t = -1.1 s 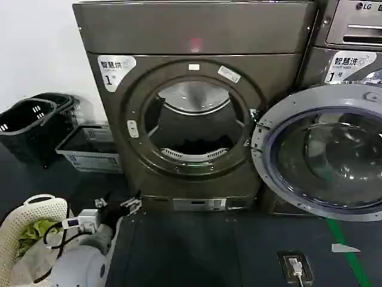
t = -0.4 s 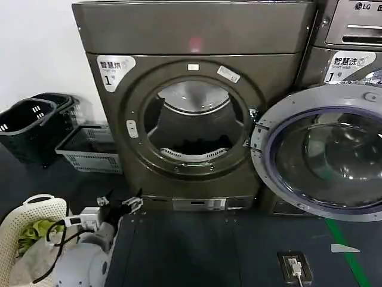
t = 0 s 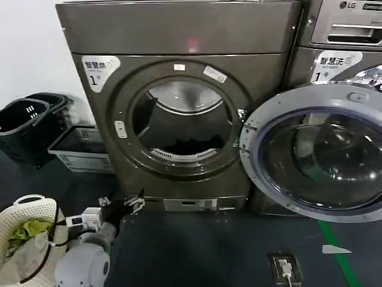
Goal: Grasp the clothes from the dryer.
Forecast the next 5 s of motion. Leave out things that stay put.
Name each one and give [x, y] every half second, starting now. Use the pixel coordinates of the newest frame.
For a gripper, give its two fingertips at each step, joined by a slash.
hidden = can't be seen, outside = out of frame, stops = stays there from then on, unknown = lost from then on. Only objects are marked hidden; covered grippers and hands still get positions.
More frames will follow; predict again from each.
black clothes: [192, 148] [184, 148] [176, 148] [171, 148] [169, 150] [169, 156] [169, 164] [169, 173] [168, 183] [169, 196] [169, 203]
left gripper: [115, 189]/[144, 189] [117, 190]/[145, 190] [118, 191]/[146, 191] [120, 190]/[148, 190] [122, 189]/[150, 189] [123, 189]/[151, 190] [123, 190]/[152, 191] [124, 190]/[153, 192] [126, 191]/[153, 193] [126, 191]/[154, 193] [132, 188]/[159, 191]

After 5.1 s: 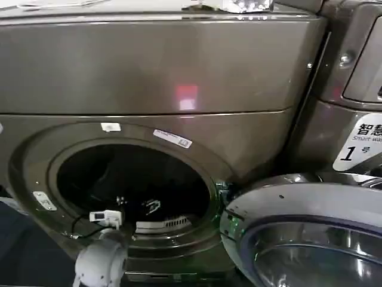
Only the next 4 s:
black clothes: [169, 204] [169, 204] [169, 204] [169, 204] [170, 204] [171, 203] [169, 200] [166, 196] [165, 191]
left gripper: [133, 188]/[160, 191] [145, 175]/[168, 179] [155, 178]/[167, 192] [160, 186]/[163, 202] [160, 189]/[161, 202] [159, 191]/[160, 198] [160, 185]/[161, 189] [159, 175]/[161, 178] [154, 164]/[157, 166]

